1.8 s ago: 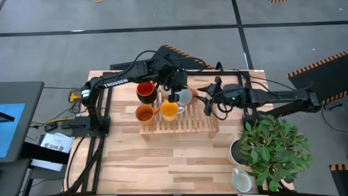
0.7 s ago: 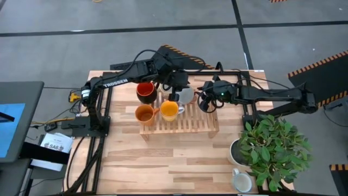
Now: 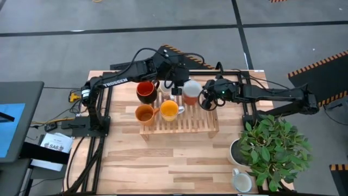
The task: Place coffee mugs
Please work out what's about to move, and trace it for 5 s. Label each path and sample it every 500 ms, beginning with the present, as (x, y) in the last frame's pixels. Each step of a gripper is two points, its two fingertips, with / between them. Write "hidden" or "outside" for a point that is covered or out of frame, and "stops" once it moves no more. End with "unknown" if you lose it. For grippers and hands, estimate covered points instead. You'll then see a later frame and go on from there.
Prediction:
robot's left gripper: (190, 72)/(190, 78) (179, 70)/(179, 76) (161, 74)/(161, 80) (132, 78)/(133, 84) (133, 78)/(134, 84) (135, 78)/(136, 85) (137, 87)/(138, 93) (133, 93)/(133, 98) (134, 99)/(132, 105) stops
robot's right gripper: (199, 91)/(201, 88) (204, 87)/(206, 84) (209, 88)/(212, 84) (203, 102)/(204, 101) (196, 104)/(196, 104) (194, 101)/(194, 101) (203, 103)/(203, 101) (203, 102)/(204, 100) (199, 108)/(200, 105) (200, 112)/(200, 108) (202, 130)/(201, 126)

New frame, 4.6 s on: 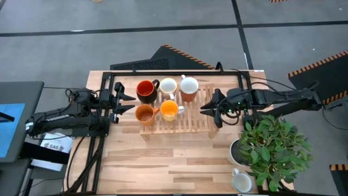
light blue patterned mug: (241, 182) (241, 182) (241, 182) (241, 182) (241, 182) (241, 182) (242, 182) (242, 182) (242, 180) (241, 176) (239, 173)
leafy plant in white pot: (271, 152) (271, 152) (272, 153) (273, 154) (274, 155) (276, 156) stops
robot's right gripper: (200, 112)/(201, 109) (203, 137)/(202, 134) (216, 169)/(217, 167) (226, 179)/(228, 178) (233, 182)/(236, 181) (235, 182)/(239, 181) (232, 182)/(236, 181) (233, 180)/(236, 179) (230, 178)/(234, 177) stops

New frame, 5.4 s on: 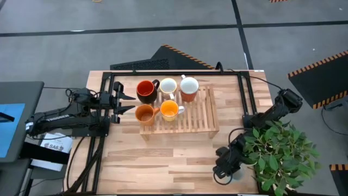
light blue patterned mug: (234, 172) (220, 170) (203, 170) (188, 164) (190, 131) (196, 111) (197, 110) (197, 109) (194, 108) stops
robot's left gripper: (135, 99)/(134, 105) (135, 99)/(134, 105) (135, 97)/(135, 103) (135, 95)/(135, 101) (135, 94)/(135, 100) stops
robot's right gripper: (227, 175)/(228, 175) (219, 171)/(219, 171) (209, 171)/(209, 171) (197, 171)/(197, 171) (200, 137)/(199, 136) (210, 111)/(210, 111) (203, 115)/(203, 115) (202, 116)/(202, 113) (199, 115)/(199, 111) (201, 114)/(201, 109) (204, 107)/(203, 102)

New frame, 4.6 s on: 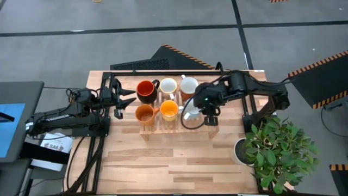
robot's left gripper: (135, 92)/(135, 98) (135, 92)/(136, 98) (140, 105)/(140, 107) (134, 110)/(134, 110) (132, 115)/(132, 115) (133, 118)/(133, 118) (133, 115)/(133, 115) stops
robot's right gripper: (200, 112)/(200, 108) (206, 103)/(207, 99) (210, 92)/(210, 92) (206, 93)/(206, 93) (205, 93)/(205, 93) (205, 96)/(205, 96) (208, 101)/(208, 101) (212, 106)/(212, 106) (210, 110)/(210, 110) (215, 112)/(215, 112) (214, 115)/(214, 115)

